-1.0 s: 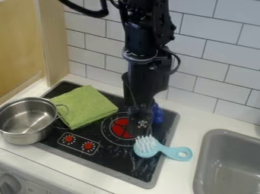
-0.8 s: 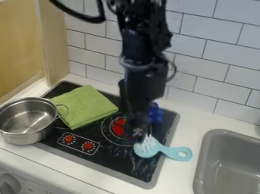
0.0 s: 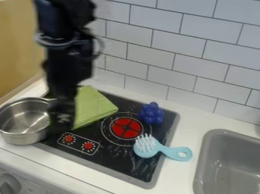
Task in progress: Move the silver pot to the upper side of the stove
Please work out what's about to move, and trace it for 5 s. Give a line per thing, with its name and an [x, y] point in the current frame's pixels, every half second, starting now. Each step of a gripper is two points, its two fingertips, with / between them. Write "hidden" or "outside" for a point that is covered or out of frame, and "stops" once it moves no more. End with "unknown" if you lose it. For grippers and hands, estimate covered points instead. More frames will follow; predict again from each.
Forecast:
silver pot: [28, 121] [28, 121] [28, 121] [28, 121] [28, 121] [26, 120] [15, 113] [35, 101] [60, 96] [75, 92] [75, 99]
black robot gripper: [60, 132]/[66, 111] [35, 147]/[42, 125] [28, 155]/[35, 131] [30, 151]/[36, 134] [31, 146]/[34, 138] [28, 143]/[30, 139] [14, 134]/[16, 130] [33, 121]/[35, 117] [60, 112]/[61, 109] [76, 108]/[77, 103] [77, 115]/[79, 108]

